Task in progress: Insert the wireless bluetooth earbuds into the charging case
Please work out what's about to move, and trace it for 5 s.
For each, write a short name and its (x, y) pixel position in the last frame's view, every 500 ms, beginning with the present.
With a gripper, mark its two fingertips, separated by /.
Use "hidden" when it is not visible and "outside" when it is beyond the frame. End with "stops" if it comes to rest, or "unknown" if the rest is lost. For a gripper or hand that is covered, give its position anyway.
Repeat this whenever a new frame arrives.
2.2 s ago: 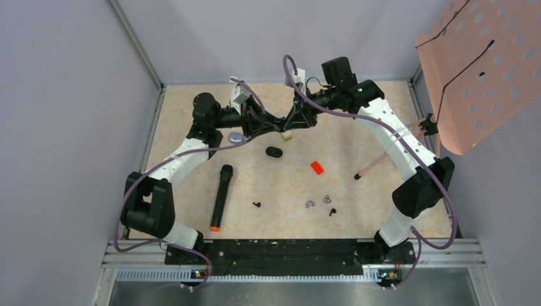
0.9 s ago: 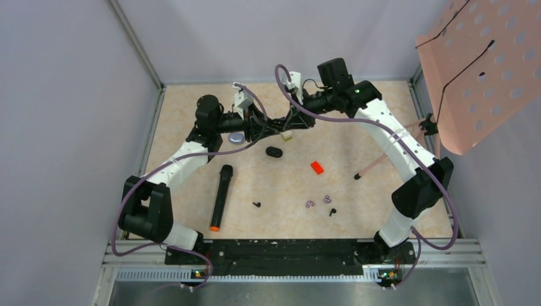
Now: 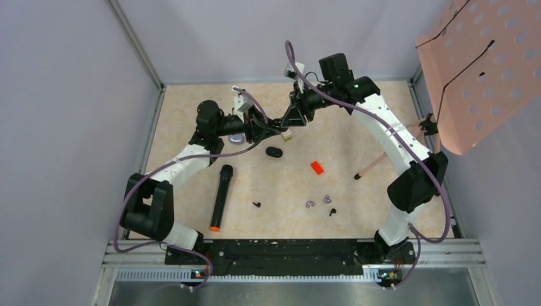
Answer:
black earbud charging case: (280, 125) (283, 125) (274, 124) (264, 126) (254, 126) (238, 123) (234, 127) stops
robot's left gripper: (280, 126)/(281, 131) (282, 129)/(283, 134) (274, 129)/(275, 132) (264, 131)/(266, 134) (256, 132)/(259, 134) (237, 128)/(241, 128) (235, 133)/(238, 134) stops
robot's right gripper: (282, 124)/(284, 118) (284, 111)/(287, 106) (311, 128)/(315, 121) (338, 193)/(339, 189) (339, 200)/(339, 195) (303, 178)/(303, 173) (330, 205)/(327, 199) (337, 213)/(336, 207) stops

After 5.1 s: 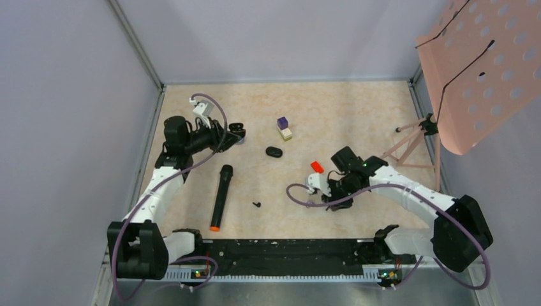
black earbud charging case: (237, 130) (257, 137) (267, 138) (273, 138) (275, 135) hidden (274, 131) (255, 126) (249, 128) (249, 129) (241, 128)
black earbud: (327, 207) (309, 167) hidden hidden hidden hidden hidden (303, 183) (294, 198) (291, 193) (290, 192)
robot's left gripper: (238, 136)/(241, 137) (261, 144)/(263, 148) (268, 146)/(270, 151) (272, 141)/(274, 147) (275, 138)/(276, 143) (278, 139)/(280, 143) (277, 136)/(279, 140) (252, 132)/(255, 134) (249, 133)/(253, 135) (249, 135)/(252, 137) (240, 132)/(244, 133)
robot's right gripper: (332, 208)/(332, 205) (309, 147)/(309, 143) (309, 134)/(310, 130) (307, 128)/(308, 124) (298, 131)/(299, 127) (291, 127)/(291, 123) (299, 135)/(299, 131) (306, 180)/(306, 177) (293, 195)/(291, 192) (299, 194)/(292, 188) (302, 169)/(301, 160)

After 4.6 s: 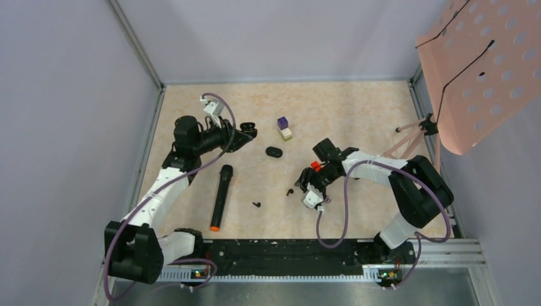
black earbud charging case: (249, 129) (239, 128) (232, 128) (230, 127) (230, 127) (235, 128) (244, 131) (254, 125) (230, 106) (210, 110) (210, 115)
black earbud: (290, 192) (290, 192) (290, 192) (290, 192) (290, 192) (292, 177) (296, 151) (273, 112) hidden hidden (211, 112)
robot's left gripper: (249, 135)/(252, 137) (237, 133)/(241, 133) (232, 134)/(236, 134) (231, 133)/(235, 133) (231, 133)/(235, 133) (235, 136)/(239, 136) (244, 137)/(247, 139) (262, 131)/(265, 134) (230, 111)/(235, 113) (202, 117)/(208, 118) (204, 118)/(209, 118)
robot's right gripper: (303, 191)/(295, 185) (298, 164)/(299, 156) (289, 178)/(297, 176) (286, 190)/(295, 190) (289, 193)/(294, 193) (288, 183)/(291, 183) (300, 151)/(300, 151) (290, 106)/(291, 106) (297, 118)/(299, 117) (275, 114)/(279, 111) (261, 114)/(265, 112)

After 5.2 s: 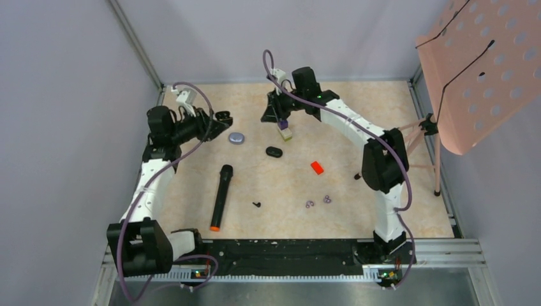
black earbud charging case: (223, 118) (234, 145) (218, 148) (212, 148) (211, 149) (211, 149) (220, 150) (243, 154) (255, 151) (258, 147) (258, 145)
black earbud: (257, 204) (257, 204) (257, 204) (257, 204) (257, 204) (257, 204) (258, 194) (259, 167) (258, 148) (257, 141) (256, 139)
robot's left gripper: (224, 124)/(228, 125) (235, 150)/(237, 151) (219, 153)/(223, 152) (212, 154)/(216, 152) (211, 154)/(215, 153) (211, 154)/(215, 152) (216, 153)/(220, 152) (238, 158)/(241, 162) (256, 154)/(257, 159) (257, 148)/(258, 153) (258, 148)/(259, 152)
robot's right gripper: (262, 120)/(265, 117) (278, 154)/(279, 151) (270, 198)/(269, 192) (265, 204)/(261, 198) (261, 209)/(256, 202) (257, 206)/(255, 202) (257, 197)/(257, 196) (263, 159)/(263, 159) (258, 144)/(258, 144) (257, 139)/(257, 139) (256, 137)/(256, 137)

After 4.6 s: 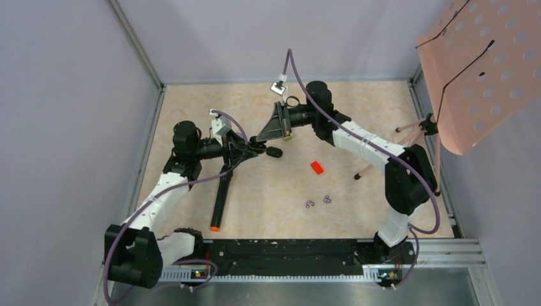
robot's right gripper: (257, 139)/(257, 139) (256, 137)/(256, 136) (255, 135)/(255, 135) (254, 135)/(254, 135) (253, 134)/(253, 134) (253, 133)/(253, 133) (255, 136)/(255, 135) (261, 139)/(262, 138) (274, 131)/(276, 127) (274, 132)/(275, 125) (270, 134)/(271, 127)

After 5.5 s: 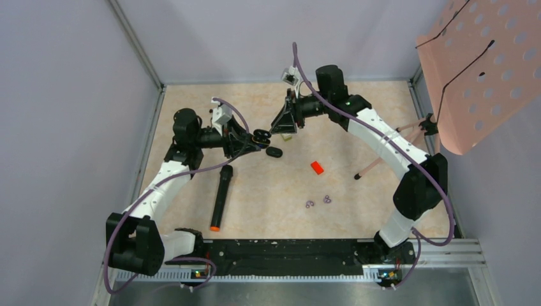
black earbud charging case: (262, 138) (263, 139) (263, 137) (262, 136) (267, 130) (279, 121) (290, 125) stops
black earbud: (259, 134) (260, 134) (259, 133) (259, 132) (264, 125) (277, 117) (288, 121) stops
robot's left gripper: (261, 142)/(261, 147) (262, 143)/(262, 148) (262, 143)/(262, 147) (262, 141)/(262, 146) (259, 132)/(263, 143) (236, 123)/(253, 133) (205, 106)/(216, 104) (203, 107)/(209, 105) (207, 109)/(212, 108) (212, 116)/(213, 116) (206, 119)/(214, 117)
robot's right gripper: (269, 131)/(271, 126) (268, 132)/(269, 125) (266, 134)/(266, 129) (265, 134)/(265, 131) (266, 127)/(266, 127) (289, 110)/(290, 108) (297, 120)/(297, 118) stops

